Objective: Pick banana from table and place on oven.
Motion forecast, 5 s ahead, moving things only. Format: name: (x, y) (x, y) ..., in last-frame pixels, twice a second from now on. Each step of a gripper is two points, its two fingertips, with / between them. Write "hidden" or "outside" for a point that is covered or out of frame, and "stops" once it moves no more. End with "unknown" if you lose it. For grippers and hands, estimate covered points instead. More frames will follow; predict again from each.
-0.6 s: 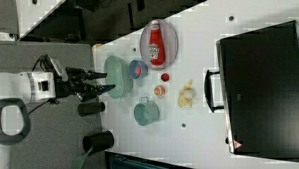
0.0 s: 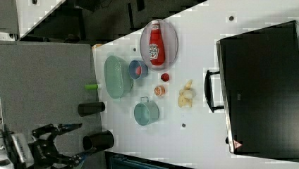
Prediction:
peeled plush banana: (186, 95) (186, 95) (186, 95) (186, 95) (186, 95) (177, 94) (161, 94) (145, 93) (154, 94) (191, 97) (228, 99)
black two-finger gripper: (82, 125)/(95, 149) (120, 110)/(131, 130) (156, 96)/(165, 112) (162, 84)/(174, 98) (174, 92)/(184, 106) (172, 99)/(180, 110) (156, 100)/(163, 108) (140, 101)/(145, 106) (149, 103)/(152, 108) (184, 109)/(187, 115) (219, 114)/(222, 122)

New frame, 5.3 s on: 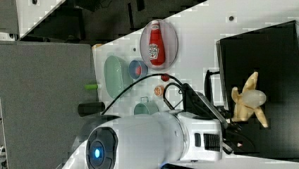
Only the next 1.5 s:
peeled plush banana: (249, 101) (250, 99) (251, 96) (252, 94)
black two-finger gripper: (238, 117)/(242, 126) (197, 107)/(206, 120) (156, 98)/(169, 114) (120, 89)/(137, 109)

